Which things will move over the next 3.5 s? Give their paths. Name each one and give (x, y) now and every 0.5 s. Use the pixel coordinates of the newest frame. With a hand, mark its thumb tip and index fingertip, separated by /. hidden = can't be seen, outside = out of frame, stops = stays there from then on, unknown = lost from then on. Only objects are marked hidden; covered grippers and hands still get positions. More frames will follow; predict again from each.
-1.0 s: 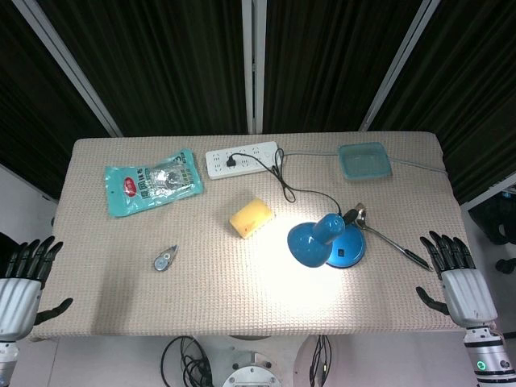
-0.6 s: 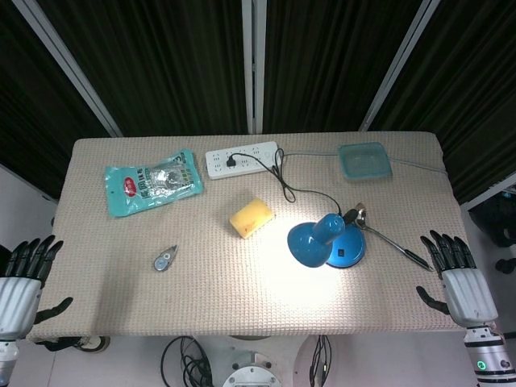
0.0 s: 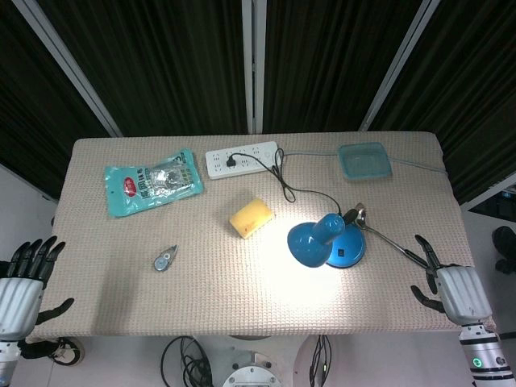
right robot hand: (413, 287)/(417, 236) (381, 281)/(367, 248) (361, 279)/(347, 249) (358, 279)/(343, 251) (357, 279)/(341, 252) (356, 280)/(340, 252) (361, 274)/(347, 244) (411, 281)/(415, 231)
human hand: outside outside outside outside (10, 190)/(6, 198) (11, 211)/(6, 217) (7, 239)/(4, 245) (7, 219)/(4, 223)

